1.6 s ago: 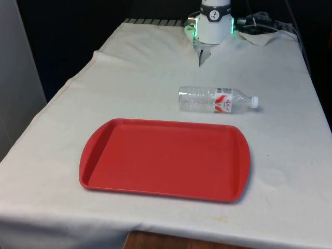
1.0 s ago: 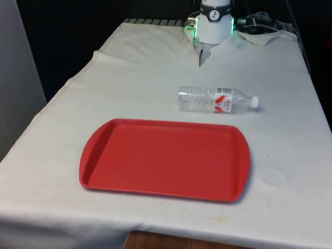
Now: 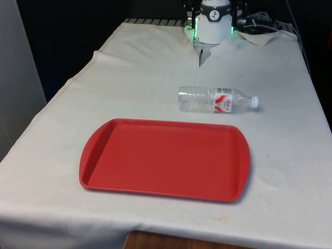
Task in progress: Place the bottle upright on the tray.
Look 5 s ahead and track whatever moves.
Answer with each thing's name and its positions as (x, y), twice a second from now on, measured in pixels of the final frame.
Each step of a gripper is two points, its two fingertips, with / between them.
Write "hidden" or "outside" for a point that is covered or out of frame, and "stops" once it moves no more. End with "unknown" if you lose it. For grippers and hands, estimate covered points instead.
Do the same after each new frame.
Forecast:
black robot gripper: (193, 27)/(234, 26) (194, 38)/(233, 35) (194, 47)/(231, 45) (194, 55)/(229, 53) (194, 64)/(228, 61) (197, 70)/(229, 67) (204, 72)/(234, 68) (210, 74)/(239, 68) (214, 77)/(242, 70) (215, 81)/(240, 73) (216, 82)/(239, 74)

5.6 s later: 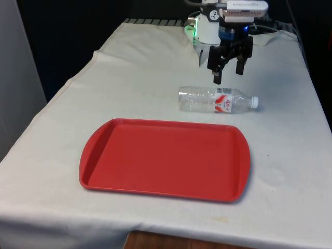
black robot gripper: (217, 84)/(239, 74) (217, 84)/(238, 75) (218, 84)/(237, 74) (219, 84)/(237, 73) (220, 85)/(235, 72) (218, 84)/(231, 70) (214, 82)/(226, 69) (210, 82)/(220, 68) (207, 83)/(214, 69) (206, 88)/(212, 73) (210, 91)/(214, 75)

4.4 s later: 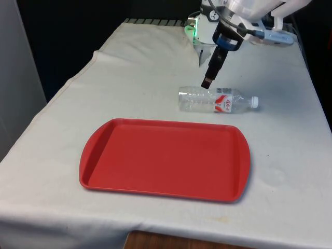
black robot gripper: (205, 88)/(211, 72) (209, 91)/(214, 74) (213, 93)/(216, 76) (216, 92)/(219, 75) (216, 91)/(219, 74) (216, 92)/(219, 75) (215, 93)/(219, 76) (217, 94)/(221, 77) (219, 100)/(222, 83) (220, 105)/(223, 88) (219, 106)/(223, 89)

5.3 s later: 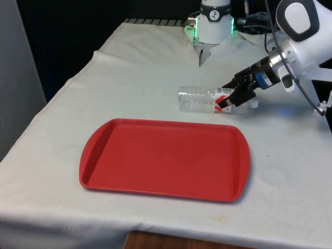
clear plastic bottle: (217, 100) (217, 100) (217, 100) (217, 100) (217, 100) (217, 100) (217, 100) (216, 99) (216, 96) (217, 92) (218, 87)
black robot gripper: (219, 106)/(223, 89) (221, 107)/(223, 89) (223, 107)/(225, 89) (223, 106)/(224, 88) (222, 105)/(224, 86) (222, 106)/(223, 88) (222, 106)/(223, 88) (219, 104)/(221, 91) (219, 99)/(220, 94) (220, 95)/(221, 90) (221, 90)/(222, 85)

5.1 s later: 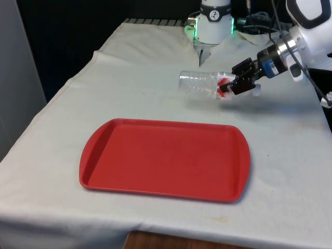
clear plastic bottle: (218, 86) (219, 80) (220, 73) (222, 66) (222, 61) (224, 56) (226, 56) (229, 56) (232, 55) (237, 58) (242, 64)
black robot gripper: (221, 89)/(222, 84) (222, 84)/(223, 78) (224, 77)/(224, 72) (224, 70)/(225, 64) (225, 65)/(226, 60) (227, 59)/(228, 54) (229, 59)/(230, 54) (232, 59)/(233, 54) (236, 58)/(236, 53) (240, 61)/(240, 56) (244, 66)/(245, 60)

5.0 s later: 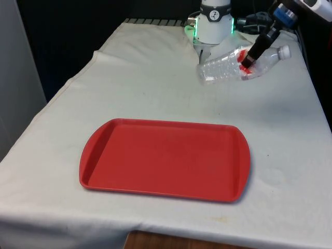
clear plastic bottle: (242, 64) (244, 66) (245, 69) (243, 71) (239, 73) (233, 75) (228, 77) (221, 78) (214, 79) (209, 80) (205, 81)
black robot gripper: (244, 66)/(245, 60) (247, 67)/(248, 62) (249, 70)/(250, 64) (246, 72)/(248, 66) (240, 73)/(243, 67) (234, 75)/(238, 69) (228, 77)/(232, 71) (220, 79)/(226, 72) (213, 80)/(219, 74) (207, 81)/(214, 75) (203, 82)/(210, 76)

